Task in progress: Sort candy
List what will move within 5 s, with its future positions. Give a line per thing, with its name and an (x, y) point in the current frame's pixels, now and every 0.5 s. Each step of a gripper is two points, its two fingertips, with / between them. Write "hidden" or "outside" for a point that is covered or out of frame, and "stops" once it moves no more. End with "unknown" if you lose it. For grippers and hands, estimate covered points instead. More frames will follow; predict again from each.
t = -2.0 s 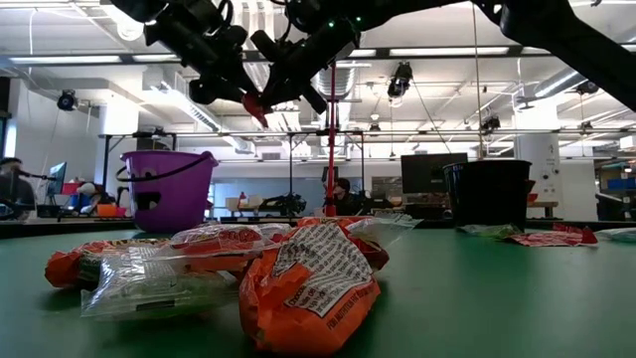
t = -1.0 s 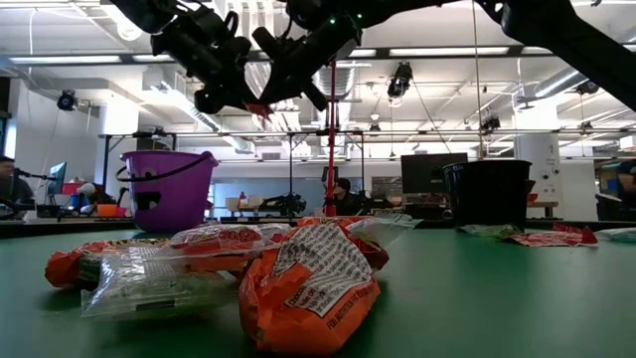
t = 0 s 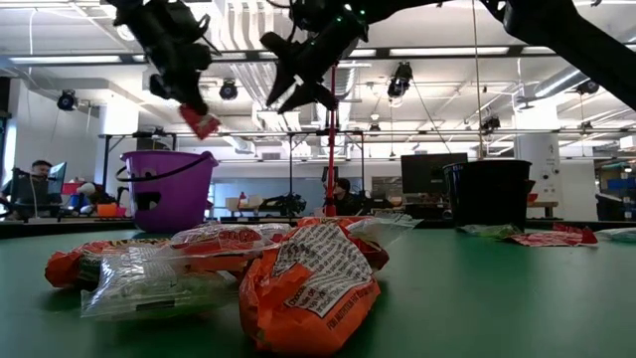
red candy packet: (200, 120) (167, 130) hidden hidden hidden hidden hidden hidden hidden hidden hidden
orange and white wrapped candy: (332, 230) (332, 230) (332, 230) (332, 230) (332, 230) (332, 230) (332, 230) (334, 226) (353, 203) (398, 178) (433, 217)
robot's left gripper: (201, 114)/(201, 114) (171, 118)/(173, 115) (167, 116)/(171, 111) (174, 112)/(177, 108) (169, 105)/(172, 101) (170, 107)/(173, 103) (172, 107)/(175, 103) (176, 106)/(179, 102) stops
robot's right gripper: (270, 106)/(278, 113) (332, 109)/(340, 115) (358, 112)/(364, 118) (342, 162)/(342, 166) (332, 201)/(331, 202) (334, 212)/(331, 215) (333, 227)/(332, 228) (338, 236)/(338, 236) (341, 196)/(341, 196) (400, 157)/(400, 157) (453, 129)/(453, 129)

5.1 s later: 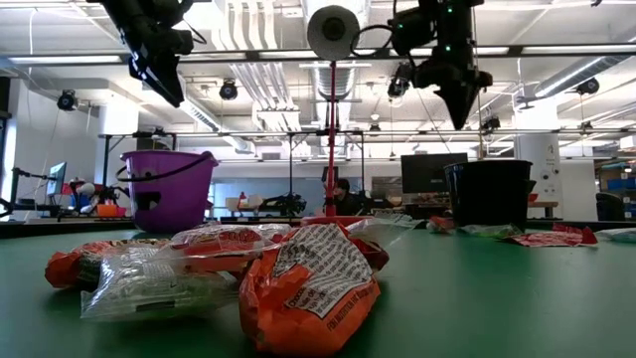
robot's right gripper: (460, 129)/(460, 129) (428, 135)/(428, 135) (418, 177)/(426, 179) (421, 207)/(433, 205) (423, 210)/(435, 208) (426, 215)/(436, 212) (432, 202)/(438, 198) (426, 202)/(425, 203) (433, 216)/(431, 216) (449, 233)/(445, 230) (444, 232)/(443, 232)

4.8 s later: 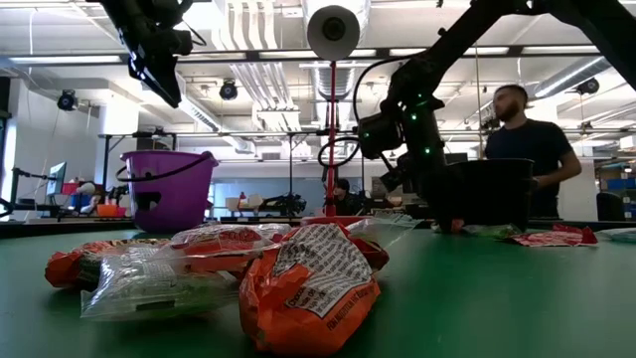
orange and white wrapped candy: (447, 226) (433, 200) (426, 161) (448, 124) (487, 125) hidden hidden hidden hidden hidden hidden
robot's left gripper: (176, 106)/(178, 102) (176, 106)/(178, 102) (176, 106)/(178, 102) (175, 106)/(177, 102) (174, 106)/(177, 102) (173, 107)/(177, 103) (163, 110)/(167, 109) stops
robot's right gripper: (448, 235)/(446, 234) (432, 223)/(432, 223) (418, 158)/(418, 158) (437, 118)/(438, 118) (486, 135)/(487, 135) (483, 135)/(489, 133) (488, 101)/(498, 104) (521, 101)/(533, 101) (552, 131)/(567, 130) (591, 156)/(618, 150) (607, 205)/outside

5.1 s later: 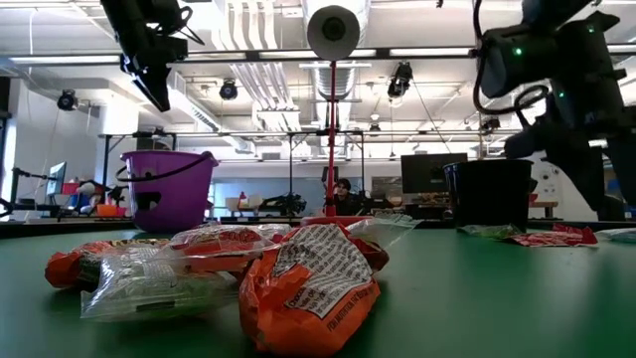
pale blue candy in clear wrapper: (619, 235) (620, 234) (618, 228) (547, 167) (418, 75) (331, 31) (289, 7) hidden hidden hidden hidden
robot's left gripper: (163, 110)/(166, 109) (163, 110)/(166, 109) (163, 110)/(166, 109) (168, 109)/(172, 106) (199, 76)/(197, 60) (230, 30)/(221, 9) (247, 7)/outside (256, 0)/outside (264, 8)/outside (259, 0)/outside outside
robot's right gripper: (611, 211)/outside (619, 250)/outside outside (532, 170)/(533, 170) (419, 82)/(420, 83) (316, 33)/(316, 34) (264, 4)/(265, 5) outside (251, 1)/(252, 2) stops

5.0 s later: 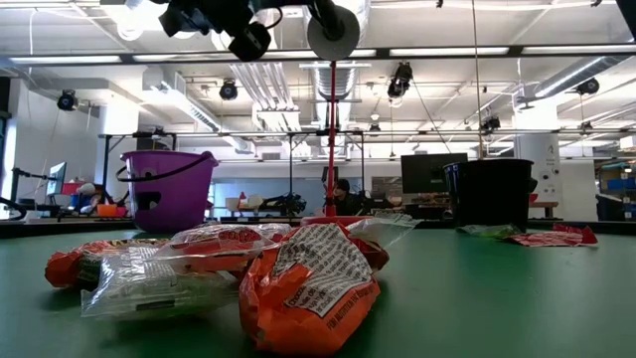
robot's left gripper: outside (218, 4)/(218, 3) outside outside outside outside outside outside outside (44, 30)/outside outside
robot's right gripper: outside/(254, 5) (270, 2)/(280, 20) (286, 27)/(295, 41) (301, 44)/(308, 55) (319, 59)/(326, 68) (323, 71)/(331, 79) (332, 75)/(339, 83) (335, 74)/(342, 82) (338, 75)/(339, 81) (335, 100)/(339, 107) (355, 162)/(351, 166)

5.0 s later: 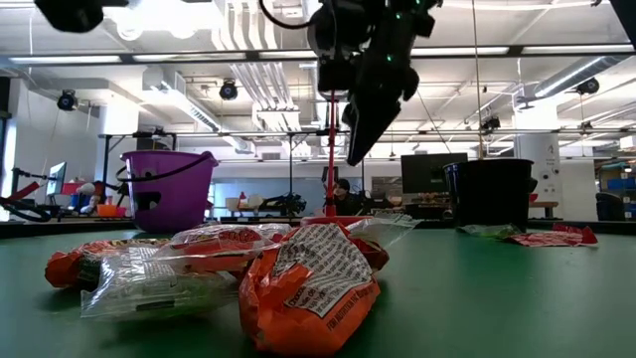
orange wrapped candy: hidden hidden hidden hidden hidden hidden (331, 207) (349, 184) (378, 158) (404, 146) (405, 147)
robot's left gripper: outside outside outside outside outside outside outside (124, 12)/(128, 4) (118, 3)/outside (105, 5)/(113, 0) (95, 14)/(103, 7)
robot's right gripper: (355, 162)/(351, 166) (377, 177)/(357, 184) (372, 191)/(349, 194) (378, 215)/(354, 216) (379, 231)/(355, 231) (348, 242)/(335, 242) (340, 220)/(340, 221) (361, 185)/(362, 185) (380, 158)/(381, 158) (410, 150)/(411, 150) (423, 149)/(424, 149)

